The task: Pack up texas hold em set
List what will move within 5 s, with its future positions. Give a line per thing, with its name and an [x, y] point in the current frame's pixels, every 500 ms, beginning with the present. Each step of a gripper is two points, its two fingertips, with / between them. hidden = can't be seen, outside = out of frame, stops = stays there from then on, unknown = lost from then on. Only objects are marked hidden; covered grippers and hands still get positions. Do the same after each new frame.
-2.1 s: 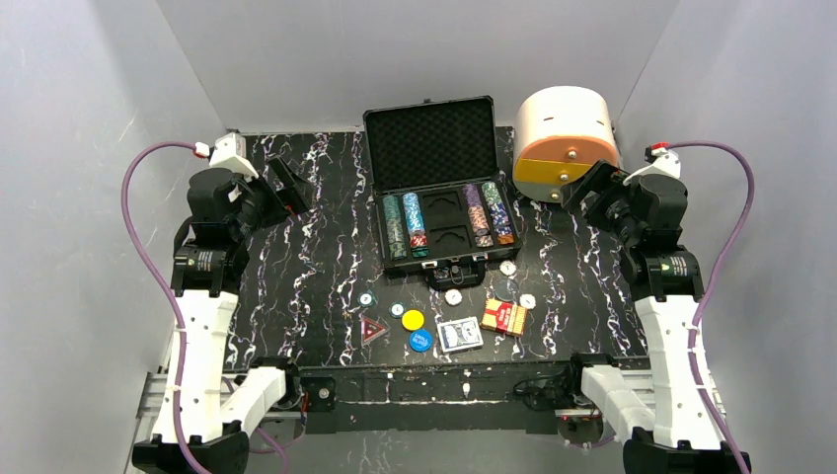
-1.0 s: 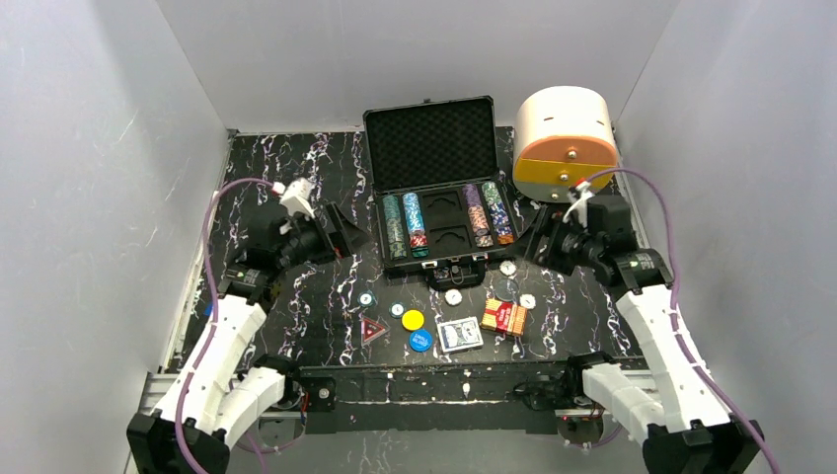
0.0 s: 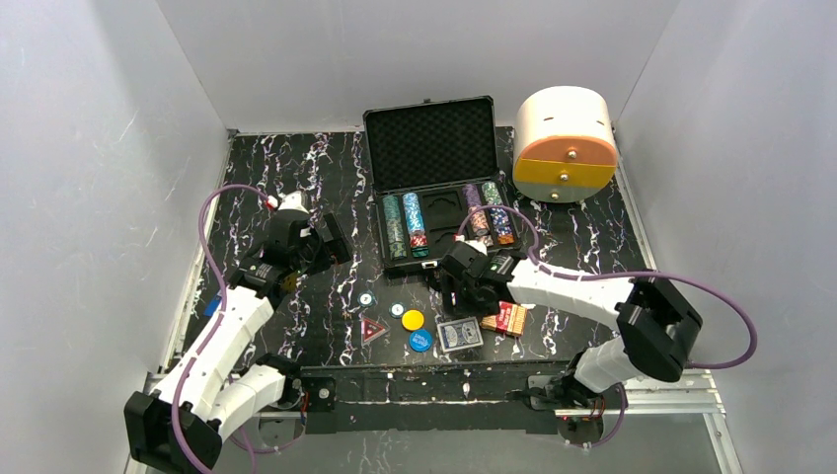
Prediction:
yellow round button: [412, 319] [412, 319] [412, 319] [413, 319] [420, 282] hidden [444, 205] stops
robot's left gripper: [320, 261]/[353, 247] [290, 261]/[324, 241] [278, 263]/[312, 240] [278, 263]/[312, 240] [286, 261]/[320, 240] [308, 259]/[341, 241] [315, 263]/[347, 245] stops
robot's right gripper: [446, 316]/[476, 314] [391, 326]/[422, 314] [400, 328]/[428, 316] [403, 324]/[423, 315] [413, 261]/[435, 258] [434, 199]/[455, 198] [434, 206]/[454, 203] [434, 205]/[453, 203] [430, 205]/[454, 202] [436, 196]/[455, 193] [432, 198]/[447, 195]

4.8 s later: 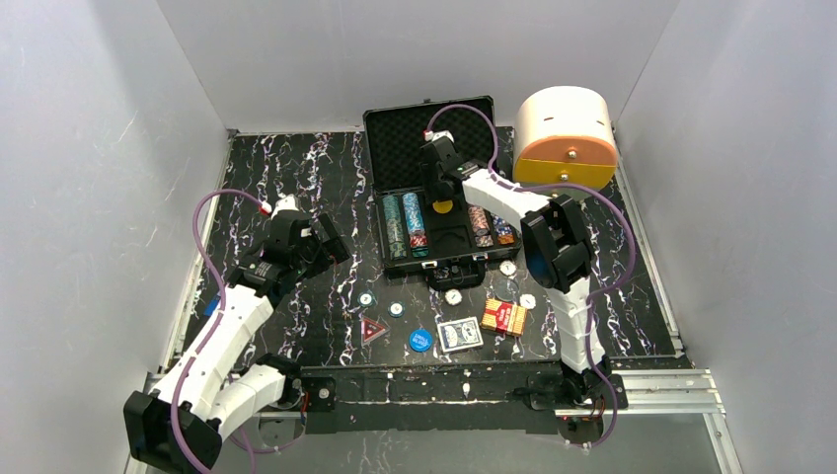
blue round button: [420, 340] [420, 340] [420, 340] [420, 340] [420, 341] [421, 344] [419, 340] hidden hidden [450, 235] [450, 237]
robot's left gripper: [318, 266]/[350, 248] [318, 265]/[350, 248] [314, 263]/[346, 245] [291, 252]/[324, 232] [298, 262]/[330, 241] [299, 264]/[331, 243] [300, 264]/[331, 243] [300, 264]/[331, 244] [305, 266]/[336, 246] stops
robot's right gripper: [432, 195]/[451, 192] [435, 199]/[448, 197] [420, 203]/[443, 197] [404, 312]/[434, 295] [408, 359]/[437, 343] [405, 352]/[432, 336] [409, 346]/[429, 336] [413, 304]/[434, 296] [440, 227]/[461, 224] [439, 232]/[460, 229] [443, 242]/[466, 239]

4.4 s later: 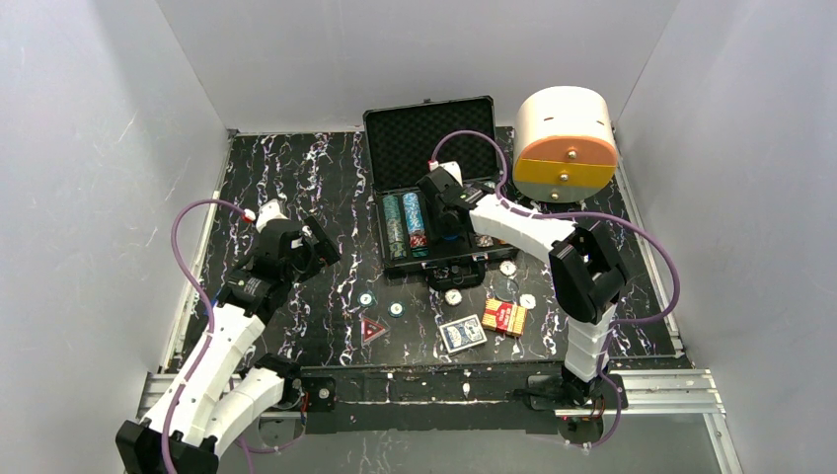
robot's left gripper: [306, 266]/[338, 247] [307, 267]/[338, 247] [307, 267]/[339, 247] [307, 267]/[339, 247] [309, 265]/[341, 246] [337, 258]/[358, 246] [339, 259]/[361, 247] stops
robot's right gripper: [439, 231]/[461, 228] [443, 242]/[465, 239] [441, 241]/[465, 237] [440, 239]/[460, 236] [452, 224]/[472, 221] [493, 275]/[532, 281] [487, 297]/[522, 312] [486, 301]/[522, 314] [489, 299]/[525, 311] [488, 301]/[525, 311] [473, 284]/[510, 279]

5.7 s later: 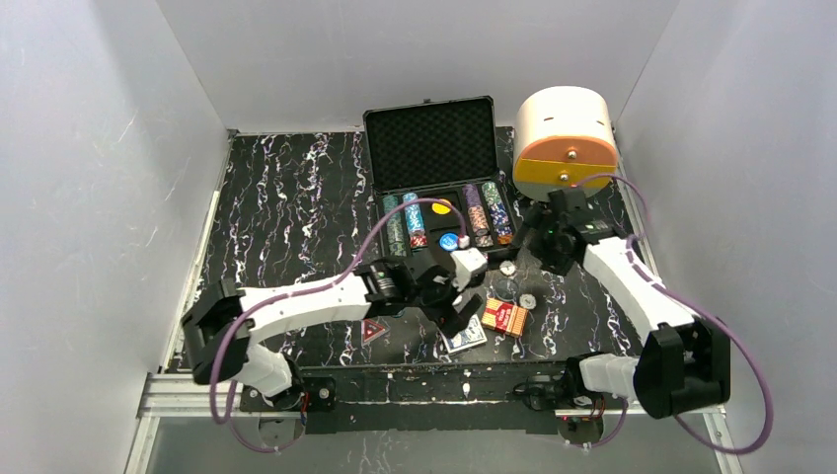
blue and white card deck: [462, 334] [462, 334] hidden hidden hidden [445, 200] stops
robot's left gripper: [444, 297]/[468, 326] [459, 321]/[473, 355] [460, 326]/[467, 347] [469, 260]/[478, 283] [461, 190]/[467, 211] [442, 191]/[449, 210] [444, 194]/[450, 212] [439, 188]/[448, 214] [446, 180]/[456, 207] [446, 170]/[462, 179] [451, 187]/[462, 192]
robot's right gripper: [510, 245]/[541, 265] [518, 257]/[543, 282] [521, 256]/[545, 281] [524, 254]/[548, 279] stops

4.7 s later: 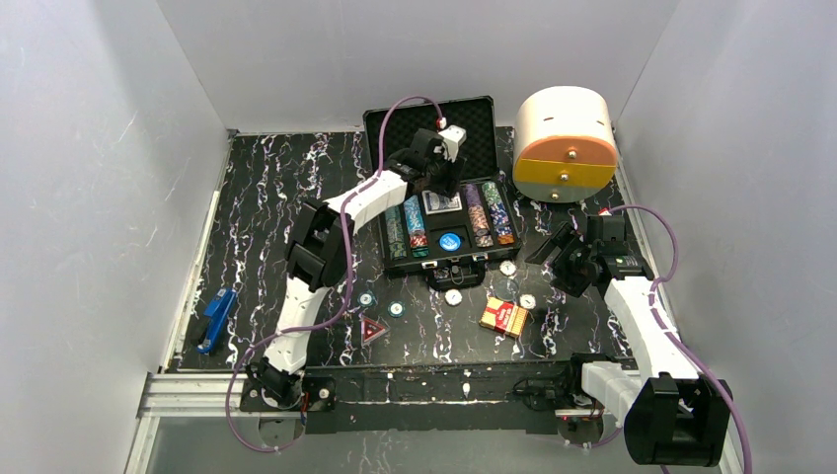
red and yellow card box: [504, 317] [504, 317] [504, 317] [503, 317] [501, 318] [500, 319] [488, 318] [477, 317] stops
robot's left gripper: [447, 182]/[461, 188] [446, 185]/[461, 192] [441, 192]/[456, 195] [434, 186]/[457, 191] [426, 182]/[448, 187] [403, 210]/[428, 213] [397, 233]/[421, 236] [382, 237]/[409, 239] [347, 211]/[381, 208] stops
robot's right gripper: [529, 258]/[552, 281] [529, 258]/[552, 281] [528, 258]/[551, 280] [526, 260]/[553, 281] [499, 286]/[533, 300] [490, 302]/[526, 315] [472, 305]/[506, 320] [466, 301]/[503, 303] [455, 311]/[483, 291] [459, 328]/[480, 302] [463, 321]/[480, 300]

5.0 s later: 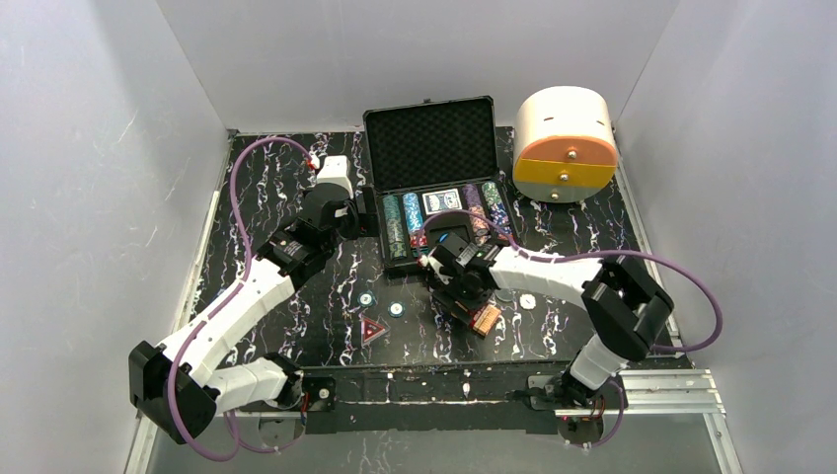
red and yellow card box: [477, 316] [463, 264] [455, 234] [453, 232] [452, 234] stops
robot's left gripper: [345, 216]/[378, 214] [339, 217]/[374, 214] [326, 217]/[363, 211] [327, 216]/[364, 211] [328, 217]/[365, 211] [327, 216]/[364, 211] [326, 216]/[363, 210] [321, 219]/[358, 212] stops
robot's right gripper: [463, 320]/[480, 300] [438, 273]/[454, 249] [440, 238]/[448, 213] [450, 242]/[453, 216] [447, 245]/[447, 219] [445, 251]/[445, 219] [432, 238]/[440, 203] [420, 231]/[452, 216] [431, 234]/[462, 225] stops

